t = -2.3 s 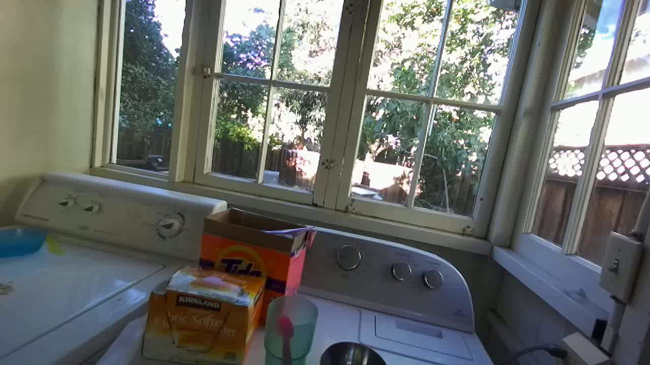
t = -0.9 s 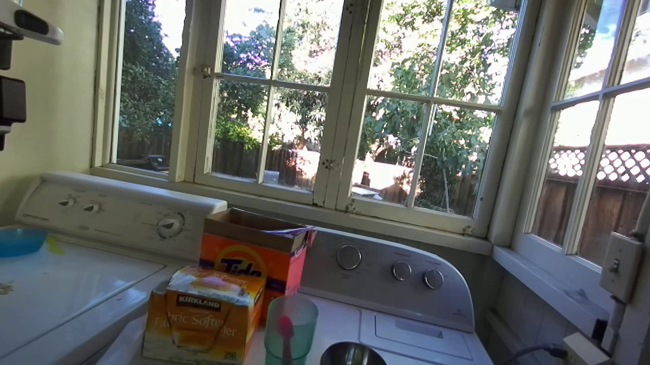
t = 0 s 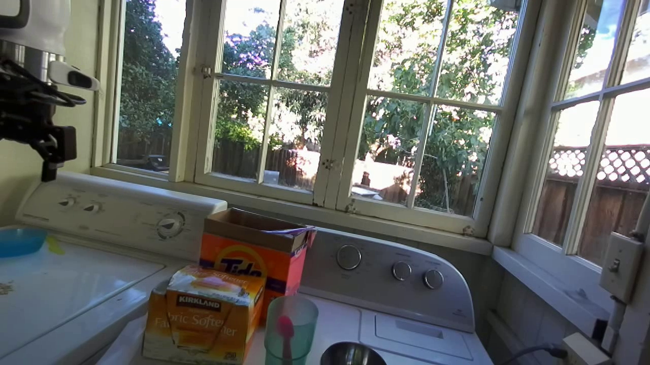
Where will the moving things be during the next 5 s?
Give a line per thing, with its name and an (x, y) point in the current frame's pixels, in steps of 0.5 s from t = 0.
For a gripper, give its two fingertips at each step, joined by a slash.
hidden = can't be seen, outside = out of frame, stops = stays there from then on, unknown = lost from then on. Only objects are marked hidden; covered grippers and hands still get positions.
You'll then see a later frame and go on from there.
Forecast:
gripper: (48, 181)/outside (59, 197)/(1, 185) (42, 201)/outside (18, 211)/outside (2, 220)/outside outside outside outside outside outside outside

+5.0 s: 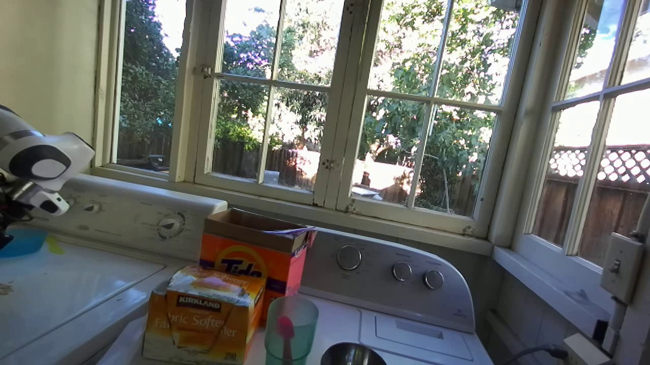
orange bowl: hidden hidden hidden hidden hidden (8, 222) (15, 224) (18, 228) (19, 231) stops
gripper: outside outside outside outside outside (15, 231)/(14, 231) (23, 229)/(22, 228) (26, 232)/(25, 231) (26, 234)/(26, 234) (22, 241)/(18, 236) (24, 245)/(11, 231)

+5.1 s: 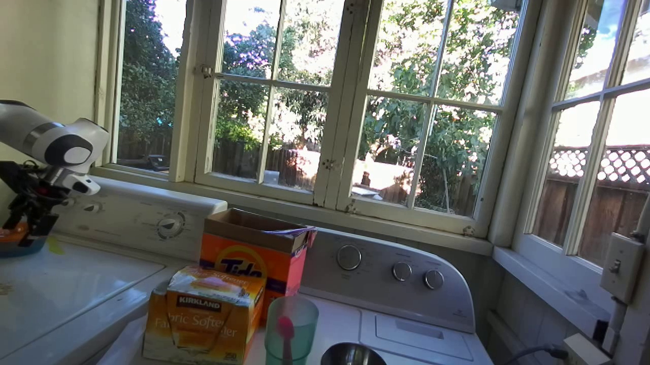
blue translucent bowl: (17, 241) (14, 242) (4, 243) (7, 241) (24, 231) (47, 241) (69, 251) (91, 259) (109, 259) (123, 259) (123, 259)
orange bowl: (17, 235) (14, 236) (4, 235) (7, 233) (23, 223) (47, 234) (71, 245) (93, 253) (111, 253) (125, 252) (125, 252)
metal spoon: (2, 233) hidden hidden hidden (4, 226) (24, 233) (44, 241) (64, 246) (82, 246) (97, 246) (97, 246)
gripper: (23, 246)/(8, 230) (10, 254)/(1, 244) (5, 248)/(4, 247) (7, 247)/(6, 246) (31, 234)/(30, 233) (41, 242)/(42, 241) (43, 246)/(44, 245) (86, 260)/(88, 259) (104, 258)/(106, 258) (99, 261)/(107, 258) (89, 245)/(106, 235)

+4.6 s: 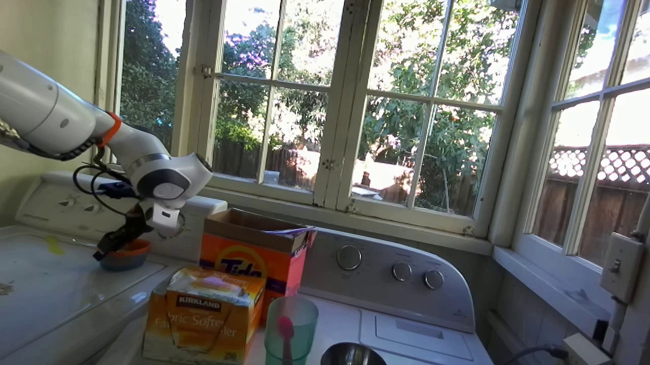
gripper: (97, 260)/(107, 256) (81, 238)/(100, 228) (42, 215)/(50, 211) (29, 222)/(25, 219) (45, 231)/(32, 225) (83, 257)/(50, 250) (93, 264)/(54, 258) (142, 270)/(93, 279) (152, 289)/(99, 304) (131, 308)/(72, 326) (125, 314)/(63, 336)

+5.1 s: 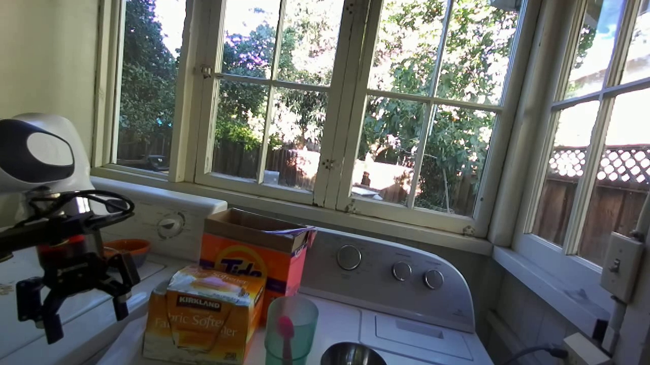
white dryer sheet: (124, 348) (124, 348) (124, 348) (124, 348) (124, 348) (123, 350) (117, 351) (114, 341) (101, 289) (66, 248) (37, 239)
gripper: (122, 318)/(60, 340) (112, 340)/(48, 360) (138, 339)/(80, 356) (140, 361)/(87, 364) (136, 362)/(92, 353) (135, 362)/(102, 351) (122, 361)/(111, 357) (120, 354)/(120, 354) (113, 295)/(112, 295) (37, 247)/(36, 247) (33, 239)/(32, 239)

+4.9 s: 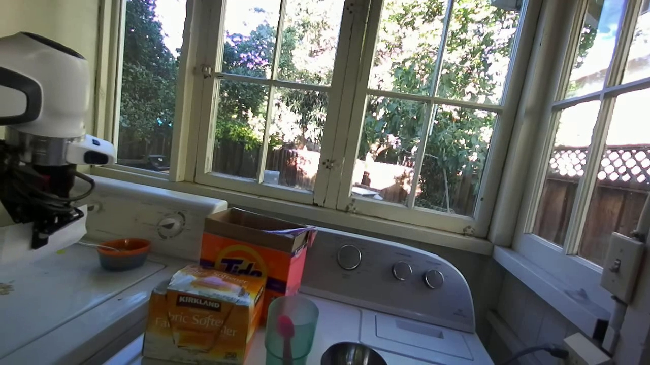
gripper: (37, 247)/(36, 247) (3, 221)/(3, 221) outside outside outside outside outside outside outside outside outside

